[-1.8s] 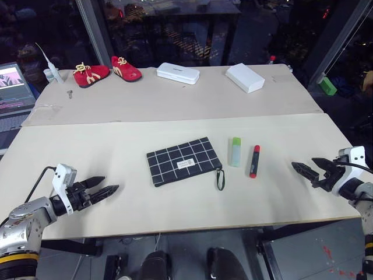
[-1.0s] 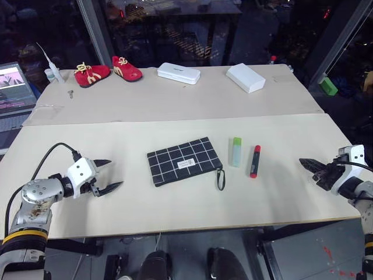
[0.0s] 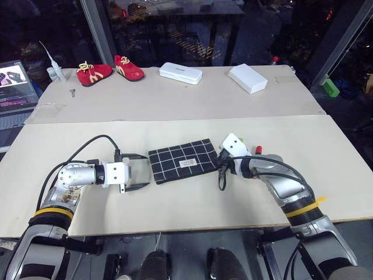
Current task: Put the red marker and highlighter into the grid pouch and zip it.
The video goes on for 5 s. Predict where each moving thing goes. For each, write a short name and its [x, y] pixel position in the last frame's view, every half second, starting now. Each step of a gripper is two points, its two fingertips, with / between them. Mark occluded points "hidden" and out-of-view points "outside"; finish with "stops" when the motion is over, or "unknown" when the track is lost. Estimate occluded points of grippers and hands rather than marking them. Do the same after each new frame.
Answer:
black grid pouch: [185, 162] [184, 162] [184, 162] [185, 161] [184, 158] [180, 149] [179, 145] [179, 145] [183, 145] [188, 147] [187, 146]
left gripper: [148, 157]/[150, 183] [157, 159]/[160, 183] [166, 160]/[169, 184] [173, 171]/[174, 177] [174, 170]/[174, 173] [172, 160]/[173, 162] [171, 154]/[173, 157] [172, 154]/[174, 157] [175, 154]/[177, 157] [179, 153]/[181, 156] [179, 152]/[180, 156]
right gripper: [213, 162]/[214, 160] [212, 162]/[214, 160] [212, 163]/[213, 161] [212, 163]/[213, 161] [220, 133]/[226, 128] [219, 138]/[228, 132] [214, 146]/[223, 139] [213, 146]/[218, 142] [204, 151]/[206, 149] [184, 161]/[186, 159] [190, 165]/[195, 155]

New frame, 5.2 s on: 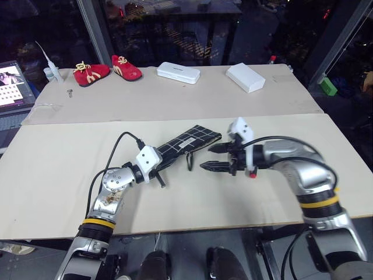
black grid pouch: [185, 145] [183, 145] [183, 145] [184, 145] [184, 148] [181, 150] [183, 150] stops
red and black marker: [255, 162] [255, 162] [259, 163] [267, 164] [265, 159] [237, 142] [229, 143] [220, 144] hidden hidden hidden
left gripper: [177, 153]/[179, 156] [175, 154]/[177, 157] [175, 154]/[177, 157] [176, 153]/[178, 157] [174, 154]/[175, 157] [169, 156]/[171, 160] [172, 157]/[174, 160] [175, 157]/[177, 160] [176, 160]/[178, 163] [177, 160]/[179, 163] [172, 158]/[174, 161]
right gripper: [199, 166]/[207, 149] [244, 158]/[259, 150] [255, 158]/[269, 153] [257, 159]/[263, 156] [256, 155]/[262, 152] [230, 143]/[231, 139] [223, 144]/[223, 139] [213, 146]/[213, 141] [192, 156]/[191, 149] [209, 149]/[217, 135] [233, 139]/[247, 128]

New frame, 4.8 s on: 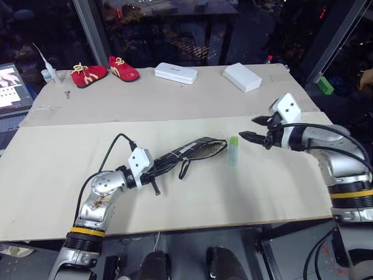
black grid pouch: [187, 153] [181, 149] [181, 149] [181, 149] [182, 150] [183, 149] [183, 151] [185, 151] stops
green highlighter: [236, 152] [236, 152] [237, 152] [236, 142] [230, 142] [222, 145] [198, 151] hidden hidden hidden hidden
left gripper: [175, 160]/[177, 163] [168, 155]/[170, 159] [168, 155]/[170, 159] [168, 155]/[170, 158] [170, 155]/[172, 158] [172, 155]/[173, 158] [173, 156]/[175, 159] [175, 156]/[176, 159] stops
right gripper: [238, 133]/[251, 120] [226, 148]/[240, 141] [226, 156]/[241, 150] [234, 148]/[242, 143] [234, 148]/[237, 138] [226, 150]/[228, 139] [198, 157]/[199, 146] [204, 151]/[208, 135] [203, 168]/[210, 153] [187, 174]/[193, 164] [184, 165]/[189, 159]

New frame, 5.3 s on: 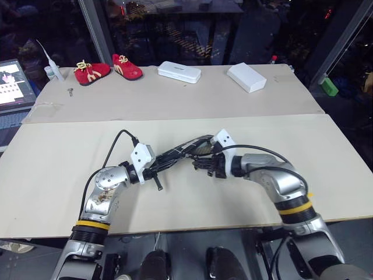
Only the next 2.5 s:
black grid pouch: [188, 150] [193, 153] [201, 157] [209, 162] stops
left gripper: [177, 155]/[179, 159] [180, 160]/[181, 163] [188, 164]/[189, 167] [196, 165]/[197, 172] [182, 154]/[189, 170] [133, 150]/[146, 156]
right gripper: [192, 163]/[194, 160] [242, 153]/[244, 151] [258, 166]/[266, 160] [275, 179]/[288, 168] [273, 178]/[287, 169] [279, 173]/[294, 167]

